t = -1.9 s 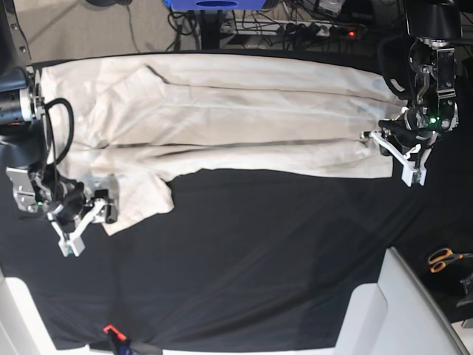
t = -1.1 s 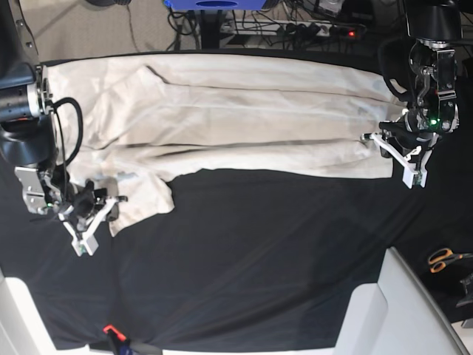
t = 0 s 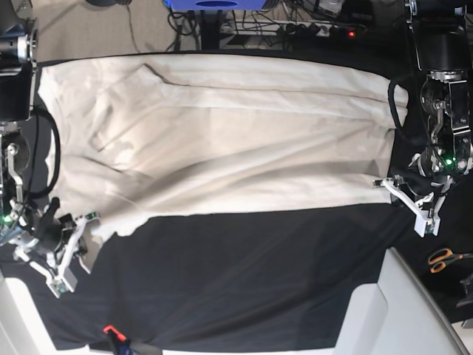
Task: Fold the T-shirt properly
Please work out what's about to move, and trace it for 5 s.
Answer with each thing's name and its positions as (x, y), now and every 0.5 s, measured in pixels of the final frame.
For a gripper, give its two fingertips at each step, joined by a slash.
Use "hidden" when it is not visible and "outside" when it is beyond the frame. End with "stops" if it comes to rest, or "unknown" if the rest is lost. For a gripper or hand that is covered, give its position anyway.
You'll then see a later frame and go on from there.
cream T-shirt: (208, 138) (210, 144) (209, 147) (210, 144) (210, 141) (212, 137) (213, 132) (214, 127) (214, 123) (213, 120) (213, 118)
robot's left gripper: (396, 203)/(395, 203) (403, 215)/(402, 215) (403, 216)/(402, 216) (406, 212)/(405, 212) (403, 213)/(402, 213) (398, 200)/(397, 200) (389, 173)/(388, 172) (400, 169)/(399, 169) (404, 167)/(403, 166) (399, 159)/(398, 158) (400, 156)/(399, 156)
robot's right gripper: (85, 255)/(84, 255) (84, 265)/(83, 266) (95, 280)/(94, 280) (98, 260)/(97, 260) (111, 240)/(110, 240) (121, 227)/(120, 228) (118, 191)/(117, 191) (115, 171)/(114, 172) (92, 166)/(91, 166) (81, 158)/(80, 159) (95, 140)/(94, 141)

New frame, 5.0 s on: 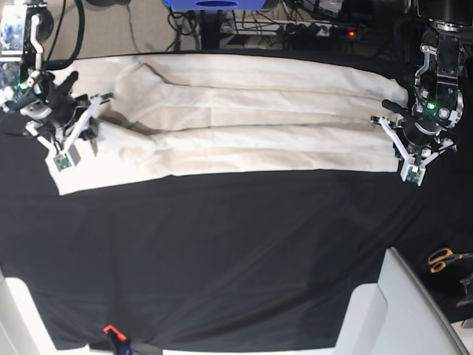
robot's left gripper: (400, 156)/(399, 156) (405, 159)/(404, 158) (403, 156)/(402, 156) (400, 141)/(399, 141) (400, 138)/(399, 137) (409, 148)/(396, 144) (445, 159)/(427, 161) (433, 131)/(425, 132) (424, 128)/(403, 138) (410, 127)/(389, 137) (387, 133)/(383, 134)
robot's right gripper: (95, 140)/(94, 141) (94, 130)/(93, 131) (95, 122)/(94, 123) (91, 115)/(90, 115) (94, 114)/(87, 115) (56, 116)/(42, 111) (124, 115)/(115, 118) (123, 115)/(123, 115) (114, 115)/(114, 116) stops

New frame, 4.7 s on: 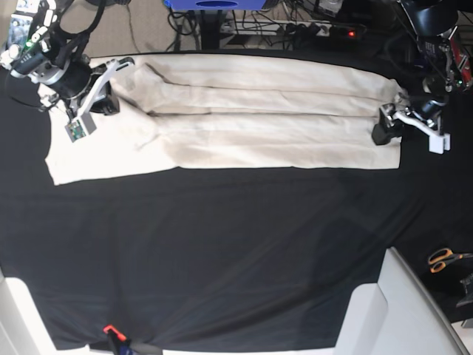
cream T-shirt: (213, 115) (204, 115) (195, 115) (185, 115) (176, 115) (173, 115) stops
robot's left gripper: (399, 135)/(377, 142) (386, 134)/(384, 135) (367, 155)/(364, 155) (285, 134)/(282, 134) (244, 131)/(241, 131) (230, 135)/(227, 135) (234, 131)/(218, 130) (204, 134)/(186, 128) (225, 187)/(217, 185) (425, 122)/(425, 122) (434, 106)/(434, 106)
robot's right gripper: (116, 115)/(116, 115) (116, 115)/(115, 115) (119, 106)/(119, 107) (119, 110)/(118, 110) (119, 110)/(118, 110) (119, 110)/(118, 110) (119, 110)/(118, 110) (119, 110)/(118, 110) (133, 114)/(132, 114) (246, 79)/(246, 80) (246, 88)/(245, 88)

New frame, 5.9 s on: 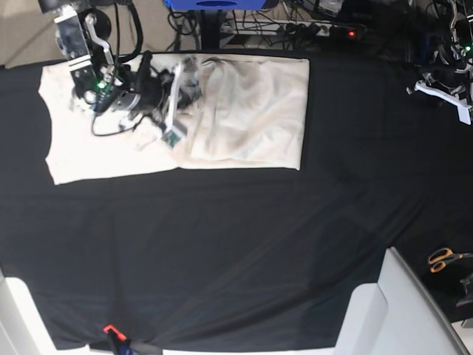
robot's right gripper: (192, 109)/(192, 109) (224, 93)/(224, 93) (202, 110)/(202, 110) (215, 130)/(215, 131) (162, 177)/(161, 177) (79, 163)/(59, 155) (45, 136)/(31, 122) (74, 128)/(57, 118) (85, 124)/(74, 118) (77, 128)/(76, 127) (40, 149)/(38, 148)

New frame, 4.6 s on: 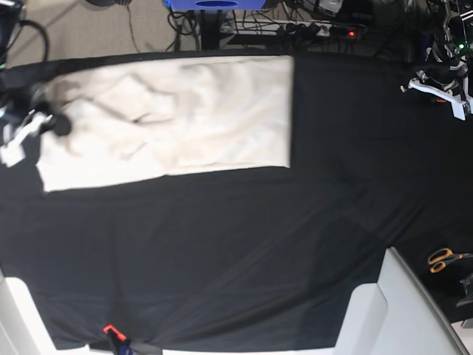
cream T-shirt: (163, 120) (167, 120) (171, 120) (175, 121) (180, 120) (186, 119) stops
robot's right gripper: (63, 138)/(62, 138) (55, 150)/(53, 150) (111, 141)/(108, 142) (168, 133)/(165, 135) (194, 124)/(191, 126) (204, 120)/(202, 122) (228, 104)/(209, 118) (256, 81)/(239, 96) (277, 94)/(262, 114) (138, 136)/(137, 136) (175, 135)/(174, 136)

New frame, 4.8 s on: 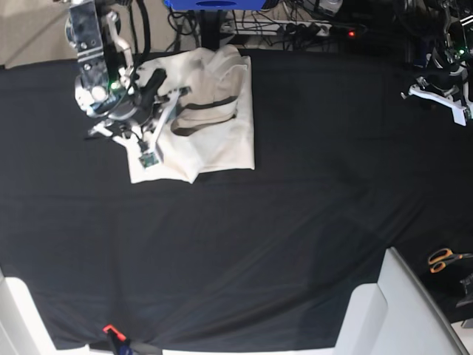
cream T-shirt: (187, 116) (187, 116) (190, 117) (190, 117) (190, 117) (190, 117) (190, 117) (204, 119) (231, 126) (243, 142) (240, 154)
robot's left gripper: (426, 107)/(426, 107) (426, 106)/(426, 106) (426, 106)/(426, 106) (399, 119)/(390, 121) (291, 125)/(258, 105) (262, 126)/(233, 116) (226, 125)/(213, 121) (234, 133)/(232, 131) (259, 147)/(258, 143) (269, 191)/(269, 188) (231, 194)/(231, 191)
robot's right gripper: (160, 131)/(159, 131) (202, 138)/(202, 138) (242, 154)/(242, 154) (144, 174)/(143, 174) (105, 144)/(105, 145) (106, 136)/(105, 136) (105, 136)/(105, 136) (105, 136)/(105, 136) (106, 131)/(106, 132) (108, 127)/(107, 127) (111, 128)/(110, 128)

